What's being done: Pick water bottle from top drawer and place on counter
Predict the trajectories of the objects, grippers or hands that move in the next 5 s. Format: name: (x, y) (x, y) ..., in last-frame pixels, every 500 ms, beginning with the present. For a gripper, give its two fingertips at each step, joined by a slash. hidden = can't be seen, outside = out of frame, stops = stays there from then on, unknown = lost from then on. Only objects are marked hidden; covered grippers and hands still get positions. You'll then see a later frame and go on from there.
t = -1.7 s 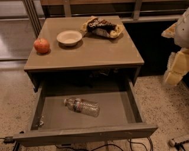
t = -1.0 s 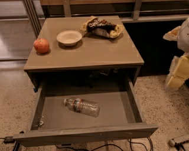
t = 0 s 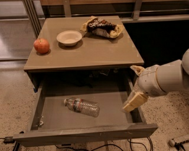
robot gripper with yellow fingers: (131, 67)/(123, 111) (125, 69)/(117, 112) (116, 74)/(108, 115) (106, 80)/(97, 119) (98, 84)/(87, 121) (92, 85)/(80, 121) (89, 83)/(77, 118) (92, 87)/(79, 120) (93, 92)/(81, 121) (92, 97)/(82, 118) (90, 99)/(82, 114)

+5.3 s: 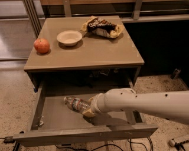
clear plastic water bottle: (82, 106) (82, 102) (87, 90) (92, 78) (92, 65) (92, 52) (97, 42) (100, 40) (100, 40) (101, 41) (104, 42)
robot gripper with yellow fingers: (89, 100)/(82, 114) (89, 96)/(83, 109) (95, 86)/(90, 99) (102, 75)/(97, 87) (102, 59)/(98, 74) (102, 45)/(98, 61) (106, 37)/(102, 51) (108, 35)/(105, 48) (107, 36)/(104, 48) (108, 36)/(105, 48) (110, 37)/(107, 49)

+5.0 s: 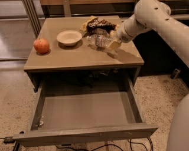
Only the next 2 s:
clear plastic water bottle: (104, 42) (103, 46) (103, 47) stops
robot gripper with yellow fingers: (110, 37)/(107, 49) (111, 41)/(106, 52) (110, 41)/(106, 53) (110, 41)/(105, 54) (110, 41)/(105, 55)

